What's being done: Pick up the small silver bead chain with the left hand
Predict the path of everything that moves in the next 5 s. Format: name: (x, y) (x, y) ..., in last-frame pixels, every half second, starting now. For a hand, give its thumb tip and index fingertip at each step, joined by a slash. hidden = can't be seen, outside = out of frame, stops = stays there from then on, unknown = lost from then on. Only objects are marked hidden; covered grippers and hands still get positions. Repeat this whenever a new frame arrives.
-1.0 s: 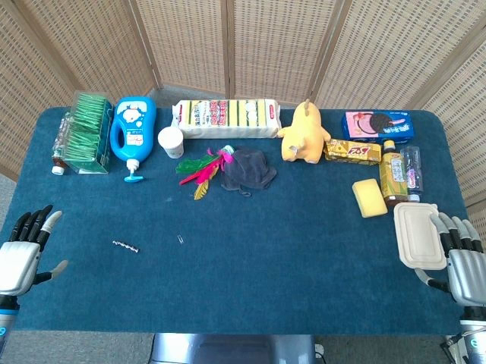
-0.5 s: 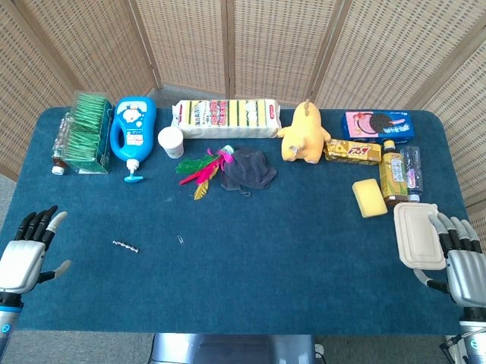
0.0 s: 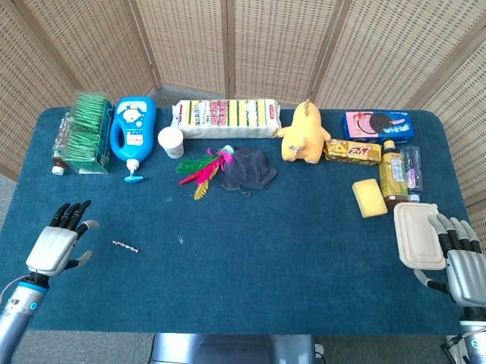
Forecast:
left hand: (90, 253)/(97, 224) (103, 250)/(112, 230) (112, 252)/(118, 237) (115, 249)/(120, 237) (114, 249)/(119, 237) (114, 247)/(119, 237) (115, 247)/(119, 238) (115, 247)/(119, 239) (115, 246)/(119, 240) (116, 245)/(119, 240) (114, 240)/(117, 234)

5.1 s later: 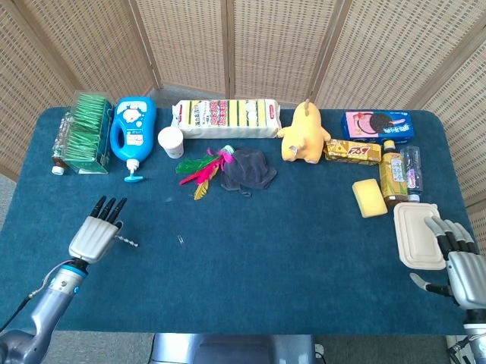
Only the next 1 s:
small silver bead chain: (125, 240) (121, 224) (137, 216)
left hand: (113, 239)/(117, 233) (113, 224)/(118, 218) (131, 218)/(137, 212)

